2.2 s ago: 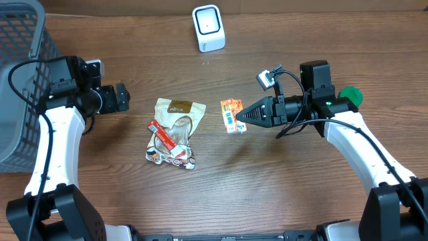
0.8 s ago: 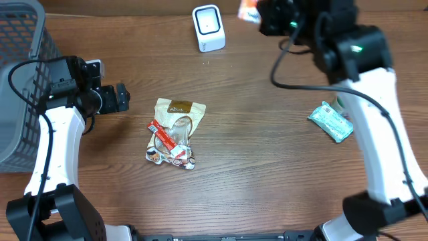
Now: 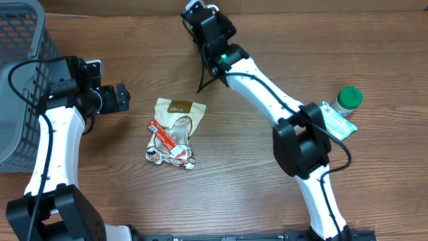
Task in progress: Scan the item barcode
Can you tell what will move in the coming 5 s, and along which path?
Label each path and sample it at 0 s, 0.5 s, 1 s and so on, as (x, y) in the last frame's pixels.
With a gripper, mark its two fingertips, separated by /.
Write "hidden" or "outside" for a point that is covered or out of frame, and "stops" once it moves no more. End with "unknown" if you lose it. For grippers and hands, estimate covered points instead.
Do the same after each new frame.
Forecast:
small orange packet: hidden hidden (211, 15) (210, 12) (209, 8) (246, 48) (283, 88) (316, 102) (334, 116) stops
robot's right gripper: (216, 19)/(216, 19) outside (216, 11)/(216, 11) (215, 18)/(215, 18) (212, 9)/(212, 9) (238, 15)/(238, 15) (282, 90)/(282, 90) (324, 94)/(324, 94) (340, 113)/(340, 113) (338, 116)/(350, 114) (309, 106)/(319, 107)

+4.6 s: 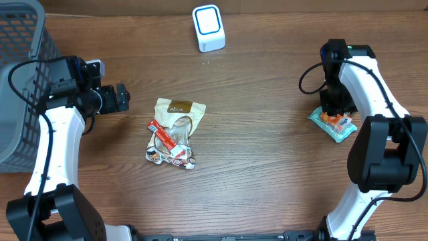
red stick sachet: (166, 139) (166, 139) (166, 139) (166, 139) (166, 140) (166, 141) (175, 135) (183, 130) (201, 114) (215, 116) (217, 129)
robot's right gripper: (338, 115)/(350, 113) (299, 103)/(307, 105) (222, 111)/(230, 112) (172, 140)/(181, 136) (171, 143)/(181, 137) (175, 153)/(184, 148) (181, 155)/(183, 154) (191, 147)/(191, 147) (206, 128)/(206, 128) (220, 122)/(220, 122) (232, 149)/(232, 149)

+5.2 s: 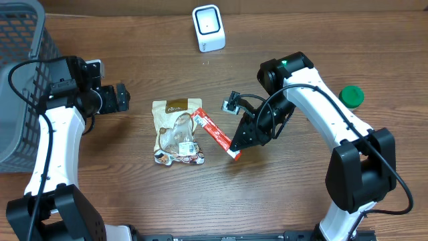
red stick sachet: (216, 133) (218, 136) (217, 118) (227, 72) (236, 25) (224, 8) (216, 8) (216, 12) (216, 17) (217, 22) (217, 25)
robot's right gripper: (232, 149)/(232, 149) (235, 152)/(235, 152) (232, 134)/(232, 134) (233, 104)/(233, 104) (244, 46)/(244, 46) (236, 36)/(236, 36) (237, 29)/(237, 29) (241, 33)/(241, 33) (243, 32)/(243, 32) (236, 36)/(236, 36) (237, 36)/(237, 36)

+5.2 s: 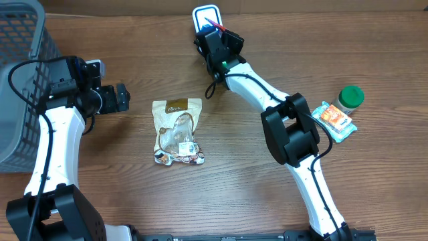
red stick sachet: (218, 25) (213, 9) (281, 82) (300, 101) (307, 110) (305, 114) (303, 118) stops
robot's right gripper: (237, 39)/(237, 39) (238, 37)/(238, 37) (284, 84)/(284, 84) (311, 105)/(311, 105) (305, 118)/(305, 118) (306, 125)/(306, 125) (305, 125)/(309, 124) (298, 120)/(303, 120) (252, 107)/(259, 109) (173, 116)/(191, 112) (149, 131)/(169, 123)

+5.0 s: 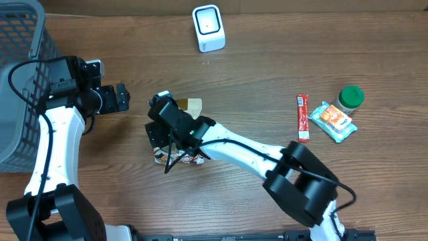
beige and brown snack pouch: (178, 132) (193, 130) (205, 130) (217, 131) (217, 132) (214, 133) (214, 133) (214, 133) (213, 133) (198, 139) (189, 143)
robot's right gripper: (149, 131)/(169, 123) (174, 131)/(196, 126) (205, 122)/(230, 123) (216, 120)/(228, 123) (209, 139)/(214, 140) (184, 131)/(190, 133) (216, 124)/(238, 124) (222, 124)/(245, 119) (219, 130)/(243, 128) (197, 141)/(221, 138) (192, 145)/(217, 143)

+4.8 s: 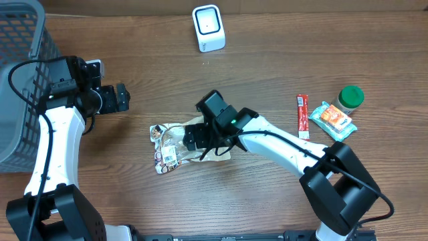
beige and brown snack pouch: (190, 143) (189, 143) (189, 143) (189, 141) (187, 140) (186, 140) (185, 139) (189, 136) (196, 132) stops
robot's right gripper: (186, 143)/(210, 140) (193, 130)/(220, 128) (192, 131)/(219, 128) (196, 144)/(217, 140) (201, 144)/(205, 143) (199, 144)/(204, 143) (198, 143)/(202, 142) (207, 139)/(211, 139) (212, 134)/(217, 134) stops

